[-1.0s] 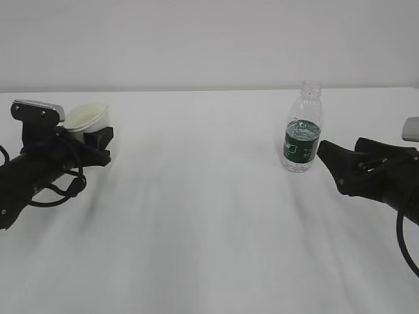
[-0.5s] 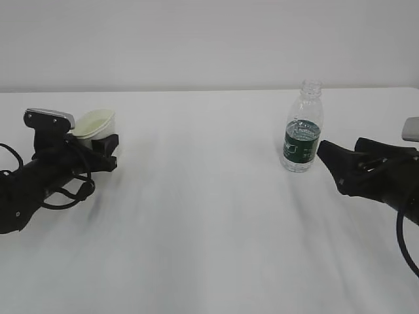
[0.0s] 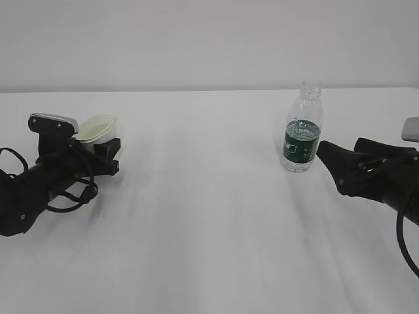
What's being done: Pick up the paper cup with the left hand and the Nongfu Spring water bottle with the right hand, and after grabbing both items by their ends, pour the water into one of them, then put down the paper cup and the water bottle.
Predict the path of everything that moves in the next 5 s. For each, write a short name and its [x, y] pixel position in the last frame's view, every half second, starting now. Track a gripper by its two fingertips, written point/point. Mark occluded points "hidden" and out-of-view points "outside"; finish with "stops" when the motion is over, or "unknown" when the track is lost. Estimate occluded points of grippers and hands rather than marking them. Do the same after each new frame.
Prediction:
robot's left gripper: [97, 140]/[115, 143] [97, 140]/[116, 143] [93, 141]/[122, 146] [91, 141]/[120, 146] [80, 148]/[111, 152] [65, 162]/[97, 167] [49, 179]/[81, 182] [27, 111]/[62, 119] outside/[24, 82] outside/[2, 78] outside
robot's right gripper: [323, 150]/[354, 146] [323, 150]/[354, 147] [323, 150]/[354, 147] [323, 150]/[353, 147] [323, 150]/[354, 147] [314, 156]/[343, 150] [315, 150]/[343, 146] [355, 105]/[390, 98] [405, 48]/outside outside outside

